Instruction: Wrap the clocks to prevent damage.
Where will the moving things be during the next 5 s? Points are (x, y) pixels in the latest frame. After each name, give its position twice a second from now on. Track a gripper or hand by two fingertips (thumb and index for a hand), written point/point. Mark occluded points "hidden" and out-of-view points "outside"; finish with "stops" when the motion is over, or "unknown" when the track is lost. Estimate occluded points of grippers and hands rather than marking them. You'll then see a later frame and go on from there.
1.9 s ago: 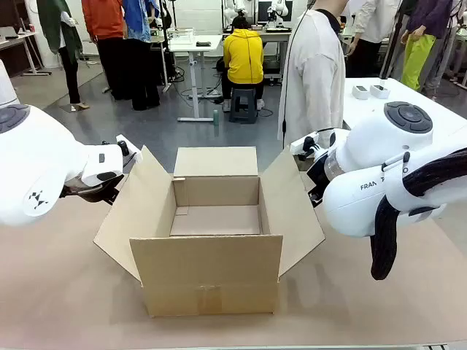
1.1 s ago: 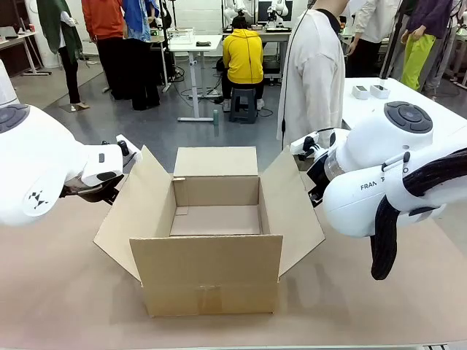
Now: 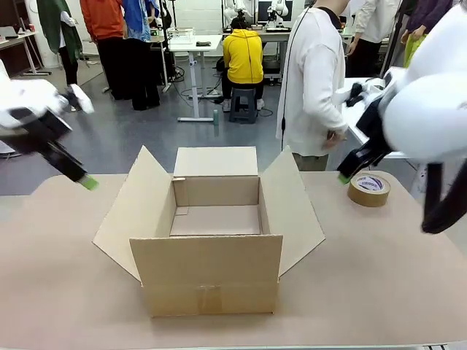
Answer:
small white clock: hidden hidden hidden hidden (360, 92) hidden hidden (385, 112) hidden hidden hidden
small white clock: hidden (379, 91) hidden hidden hidden hidden hidden (393, 110) hidden hidden hidden
hand on the left: (339, 140)/(328, 147) outside outside outside outside outside outside (451, 134)/(456, 137) (426, 134)/(431, 137) outside outside
hand on the right: outside (363, 82)/(371, 82) outside outside outside outside outside outside (371, 98)/(377, 98) outside outside
robot's left gripper: (98, 190)/(84, 173) (47, 150)/(33, 129) (51, 154)/(46, 136) outside/(35, 112) outside/(7, 112) outside/(12, 120) (3, 127)/(13, 122) (7, 125)/(9, 124) (8, 124)/(8, 124) (42, 112)/(43, 112) (98, 135)/(98, 135)
robot's right gripper: (373, 168)/(344, 184) (411, 139)/(378, 159) (395, 143)/(371, 160) (402, 119)/(409, 126) (409, 125)/(421, 130) (404, 128)/(408, 132) (403, 131)/(404, 132) (402, 134)/(403, 134) (404, 134)/(404, 134) (348, 136)/(347, 136) (289, 143)/(288, 143)

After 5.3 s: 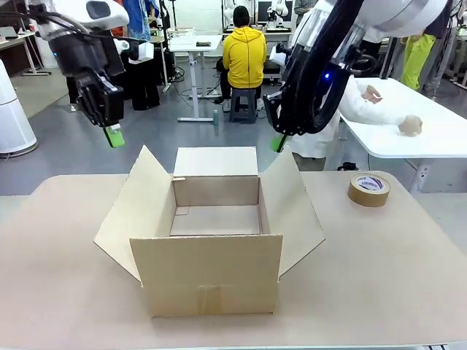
hand on the left: (414, 122)/(421, 125) (398, 98)/(405, 101) (394, 99)/(402, 102) (391, 100)/(398, 102) (399, 124)/(406, 126) outside outside outside outside outside outside
hand on the right: (370, 100)/(380, 100) (355, 96)/(361, 96) outside outside outside outside outside outside outside outside outside
robot's left gripper: (120, 148)/(120, 148) (123, 150)/(123, 150) (144, 157)/(144, 157) (144, 184)/(144, 184) (137, 194)/(137, 194) (134, 203)/(133, 203) (140, 216)/(140, 216) stops
robot's right gripper: (278, 152)/(277, 152) (279, 154)/(279, 154) (279, 175)/(279, 175) (276, 198)/(276, 198) (299, 201)/(299, 201) (307, 218)/(306, 218) stops

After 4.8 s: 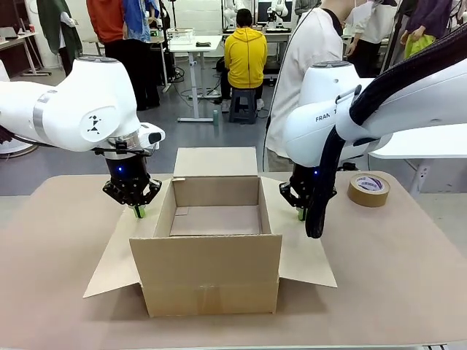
clear bubble wrap: hidden hidden hidden hidden hidden (256, 128) (221, 166) (218, 216) stops
hand on the left: outside outside outside outside (278, 121)/(282, 131) (237, 117)/(231, 127) (207, 144)/(193, 158) (201, 188)/(187, 207) (198, 148)/(194, 165) outside outside
hand on the right: outside outside outside outside outside outside (239, 145)/(256, 163) (230, 191)/(252, 212) (236, 149)/(249, 161) outside outside

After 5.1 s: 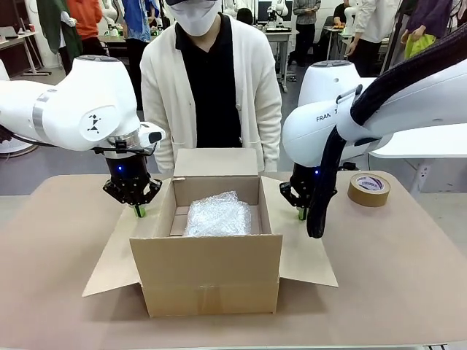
hand on the left: outside outside outside outside (200, 160)/(188, 169) (192, 227)/(166, 247) (203, 214)/(183, 236) (202, 217)/(183, 237) (201, 219)/(183, 238) stops
hand on the right: outside (255, 157)/(258, 168) (257, 155)/(256, 163) (249, 160)/(245, 167) (231, 175)/(226, 185) (230, 176)/(225, 185) (230, 173)/(225, 183) outside outside outside outside
robot's left gripper: (142, 215)/(142, 215) (101, 171)/(101, 171) (44, 167)/(44, 167) (49, 186)/(49, 185) (50, 191)/(50, 190) stops
robot's right gripper: (304, 219)/(303, 219) (369, 199)/(369, 199) (436, 185)/(436, 185) (417, 215)/(417, 215) (413, 220)/(413, 220) (413, 219)/(413, 219) (414, 219)/(414, 219) (414, 219)/(414, 219) (414, 219)/(414, 219) (399, 219)/(399, 219) (370, 208)/(370, 208)

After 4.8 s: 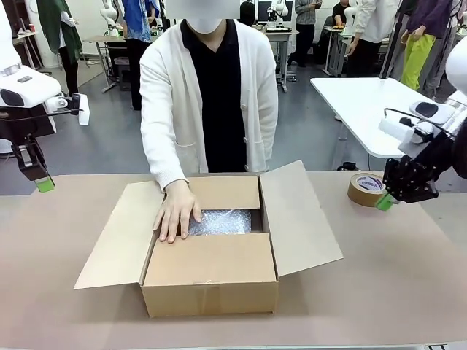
brown cardboard box: (212, 241) (212, 241) (212, 241) (212, 241) (212, 241) (206, 241) (200, 242) (196, 244) stops
hand on the left: (200, 222)/(184, 238) (200, 222)/(184, 239) (199, 223)/(184, 239) (199, 223)/(184, 239) (199, 223)/(184, 239) (199, 223)/(184, 239) (200, 223)/(184, 240) (201, 224)/(185, 241) (192, 157)/(185, 171) outside outside
robot's right gripper: (381, 212)/(381, 212) (366, 208)/(366, 208) (365, 205)/(365, 205) (341, 223)/(341, 223) (316, 223)/(316, 223) (287, 219)/(287, 219) (258, 223)/(259, 223) (253, 225)/(253, 225) stops

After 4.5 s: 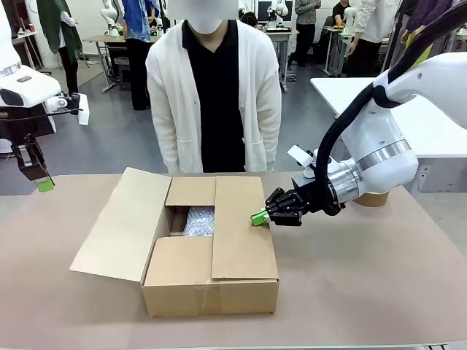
brown cardboard box: (194, 242) (194, 242) (194, 242) (194, 242) (194, 242) (194, 242) (194, 242) (194, 242) (195, 241) (202, 242) (210, 244)
robot's left gripper: (50, 190)/(49, 190) (50, 190)/(49, 190) (48, 193)/(48, 193) (38, 204)/(38, 204) (37, 214)/(37, 214) (39, 222)/(39, 222) (59, 250)/(60, 250) (99, 237)/(99, 237) (126, 222)/(126, 222) (146, 214)/(146, 213) (164, 212)/(164, 212)

